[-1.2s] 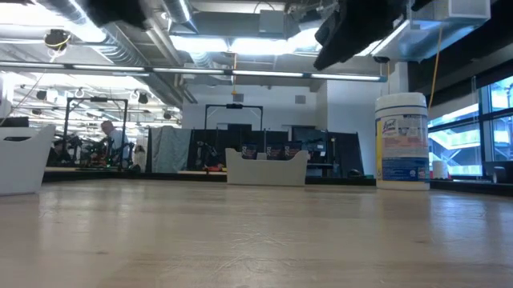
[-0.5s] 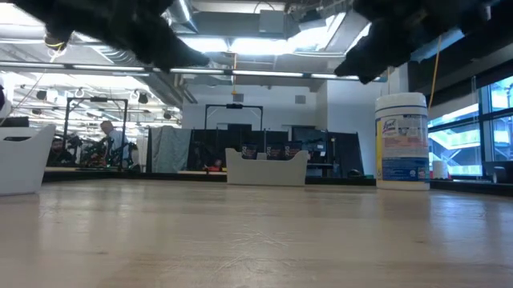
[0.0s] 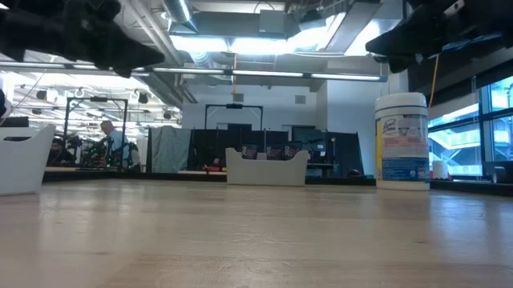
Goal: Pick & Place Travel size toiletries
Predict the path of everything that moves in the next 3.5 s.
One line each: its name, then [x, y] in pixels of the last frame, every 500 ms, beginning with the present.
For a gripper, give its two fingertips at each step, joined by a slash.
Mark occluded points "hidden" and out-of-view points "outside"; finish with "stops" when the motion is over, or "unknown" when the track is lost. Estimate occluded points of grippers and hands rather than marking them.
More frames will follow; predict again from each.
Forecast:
robot's left gripper: [165, 58]/[165, 58] [139, 54]/[139, 54] [128, 62]/[128, 62] [125, 76]/[125, 76] stops
robot's right gripper: [365, 48]/[365, 48] [380, 52]/[380, 52] [391, 63]/[391, 63] [400, 88]/[400, 88] [403, 93]/[400, 96] stops

